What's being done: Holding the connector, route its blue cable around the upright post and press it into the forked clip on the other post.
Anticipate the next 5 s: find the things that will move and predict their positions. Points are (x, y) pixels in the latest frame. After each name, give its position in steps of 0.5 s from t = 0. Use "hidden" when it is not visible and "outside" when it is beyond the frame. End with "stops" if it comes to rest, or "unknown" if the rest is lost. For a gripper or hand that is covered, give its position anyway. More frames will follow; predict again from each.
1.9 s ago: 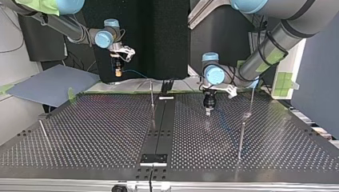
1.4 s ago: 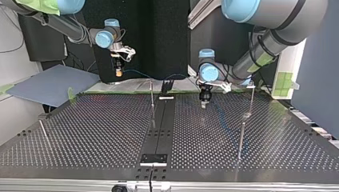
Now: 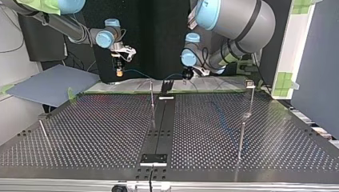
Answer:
blue cable with connector: (198, 94) (199, 94) (201, 93) (203, 93) (205, 93) (206, 93) (206, 93) (206, 93) (205, 93) (202, 93) (200, 93)
robot's left gripper: (187, 81) (174, 78) (165, 76) (164, 76) (162, 74) (162, 74) (162, 76) (161, 81) stops
robot's right gripper: (121, 72) (121, 72) (122, 72) (125, 72) (128, 72) (129, 72) (130, 72) (129, 72) (128, 72) (124, 73) (121, 75)

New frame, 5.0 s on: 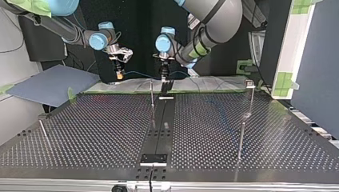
robot's left gripper: (163, 81) (161, 82) (159, 82) (162, 84) (162, 86) (162, 89) (162, 89) (164, 87) (159, 87) (157, 81) (153, 78)
robot's right gripper: (121, 75) (120, 76) (120, 77) (118, 79) (118, 80) (113, 84) stops

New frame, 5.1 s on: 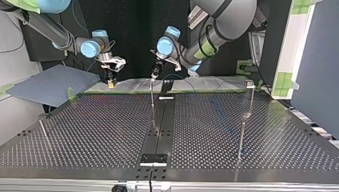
robot's left gripper: (153, 78) (153, 77) (154, 76) (154, 77) (157, 76) (154, 74) (152, 72) (157, 69) (162, 65) (172, 56) (181, 48)

